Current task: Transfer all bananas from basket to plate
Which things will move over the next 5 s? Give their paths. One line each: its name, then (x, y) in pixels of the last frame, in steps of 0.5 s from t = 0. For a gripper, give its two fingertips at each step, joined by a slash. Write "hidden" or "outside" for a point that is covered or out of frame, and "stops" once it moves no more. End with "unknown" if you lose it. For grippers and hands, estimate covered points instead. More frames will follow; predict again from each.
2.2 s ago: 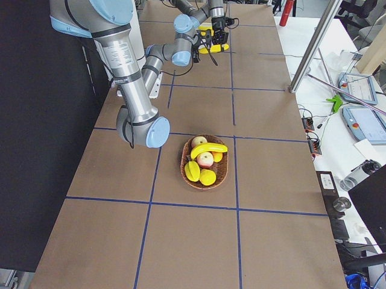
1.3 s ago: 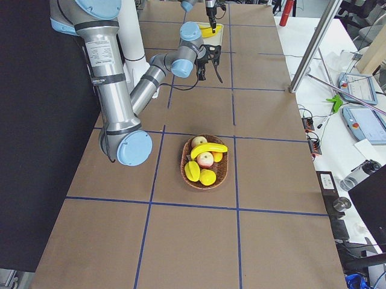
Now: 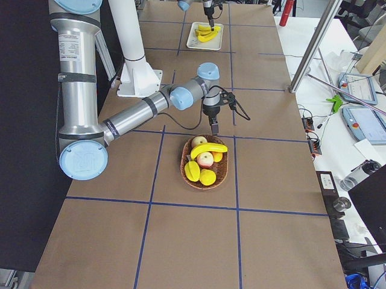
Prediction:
yellow banana: (208, 149) (208, 149) (208, 149) (208, 149) (207, 150) (205, 151) (204, 147) (202, 136) (200, 126) (200, 107) (202, 84)
robot's left gripper: (211, 26)/(213, 31) (211, 26)/(213, 31) (212, 26)/(213, 32) (212, 27)/(213, 32) (212, 27)/(214, 32) (212, 27)/(214, 33) (212, 28)/(214, 34) (212, 29)/(214, 34) (213, 29)/(214, 34) (215, 30)/(217, 34) (217, 33)/(219, 36)
robot's right gripper: (211, 122)/(215, 135) (212, 136)/(215, 148) (209, 137)/(213, 148) (209, 139)/(213, 150) (207, 145)/(210, 156) (204, 149)/(207, 159) (202, 151)/(204, 158) (198, 149)/(200, 154) (192, 130)/(193, 136) (208, 97)/(209, 104) (212, 65)/(212, 71)

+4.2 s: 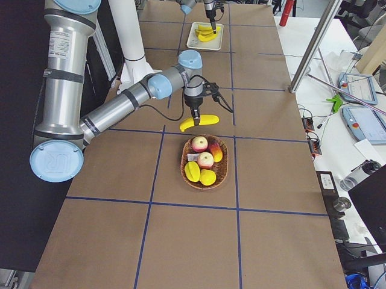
yellow banana: (199, 122) (201, 98) (202, 75) (203, 55) (201, 53) (201, 53) (201, 53) (202, 52) (205, 47) (209, 39) (213, 30)
robot's left gripper: (213, 29)/(215, 34) (216, 30)/(218, 34) (218, 35)/(221, 35) (220, 40)/(224, 37) (211, 47)/(214, 43) (205, 53)/(208, 48) (202, 57)/(204, 53) (202, 57)/(203, 55) (205, 55)/(206, 54) (214, 51)/(216, 51) (216, 35)/(217, 35)
robot's right gripper: (195, 119)/(196, 126) (213, 82)/(213, 89) (207, 60)/(207, 66) (197, 53)/(197, 59) (195, 51)/(196, 57) (195, 50)/(195, 57) (194, 50)/(195, 57) (194, 51)/(195, 57) (194, 45)/(195, 59) (192, 43)/(194, 58) (203, 58)/(203, 74)

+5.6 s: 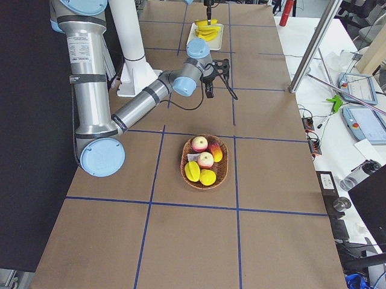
yellow banana: (206, 23) (206, 24) (208, 32) (210, 38) stops
robot's left gripper: (210, 24)/(210, 26) (209, 26)/(209, 27) (210, 30)/(210, 32) (211, 28)/(211, 32) (216, 20)/(216, 23) (221, 1)/(219, 6) outside outside stops
robot's right gripper: (211, 79)/(212, 95) (213, 85)/(213, 101) (214, 90)/(215, 106) (214, 99)/(214, 115) (213, 119)/(216, 135) (212, 141)/(218, 158) (210, 153)/(213, 173) (209, 159)/(212, 180) (204, 171)/(205, 192) (203, 181)/(203, 203) (200, 187)/(200, 210)

